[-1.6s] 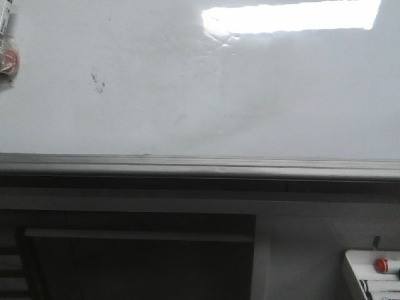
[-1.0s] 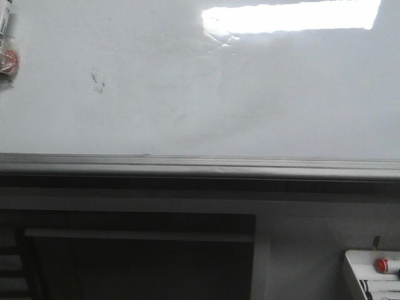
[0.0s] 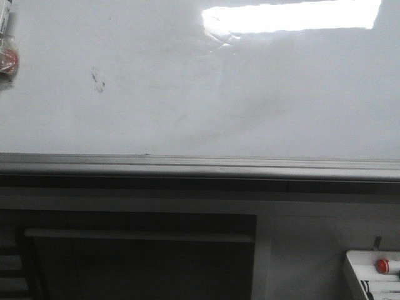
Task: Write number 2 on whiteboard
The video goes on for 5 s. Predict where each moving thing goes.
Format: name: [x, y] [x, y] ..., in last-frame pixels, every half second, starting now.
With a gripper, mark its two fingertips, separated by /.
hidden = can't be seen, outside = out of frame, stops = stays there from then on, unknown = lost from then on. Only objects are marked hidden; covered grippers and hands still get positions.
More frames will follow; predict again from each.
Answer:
white marker with taped red magnet: [4, 45] [4, 45] [4, 45] [4, 45] [4, 45] [5, 45] [4, 41] [19, 33] [47, 25] [132, 71] [190, 41]
left gripper: outside outside outside outside outside [15, 90]/[4, 37] [6, 84]/[5, 35] [8, 78]/[10, 38] [21, 77]/[20, 48] [83, 132]/[84, 97] [153, 101]/[150, 71]
right gripper: outside outside outside outside outside outside outside outside outside [304, 46]/[312, 16] [225, 32]/[233, 6]

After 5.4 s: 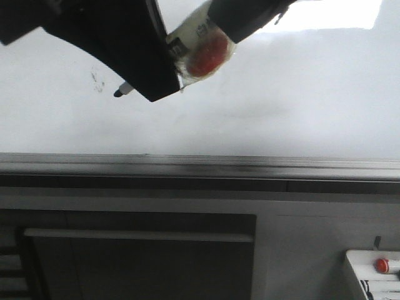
white marker with taped red magnet: [199, 39] [199, 39] [198, 39] [293, 6] [300, 0] [284, 0] [267, 0] [258, 9] [265, 26] [267, 47] [255, 41]
left gripper: [166, 95]/[161, 66] [166, 95]/[161, 66] [168, 104]/[162, 56] outside outside outside outside outside outside outside outside
right gripper: [223, 29]/[230, 9] [225, 30]/[231, 11] [224, 29]/[231, 11] outside outside outside outside outside [278, 16]/[277, 5] [279, 37]/[278, 25] [279, 45]/[277, 32]

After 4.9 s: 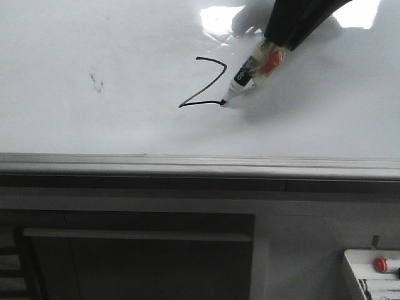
white marker with taped red magnet: [267, 55] [221, 1] [228, 5] [228, 5] [227, 3] [209, 5] [120, 15] [32, 25] [15, 31] [13, 35] [12, 36]
left gripper: outside outside [126, 80]/[119, 30] [190, 75]/[175, 33] [219, 69]/[203, 37] [202, 68]/[187, 36] [116, 70]/[105, 29] [30, 72]/[23, 22] [18, 74]/[8, 20] [7, 59]/[2, 11] outside

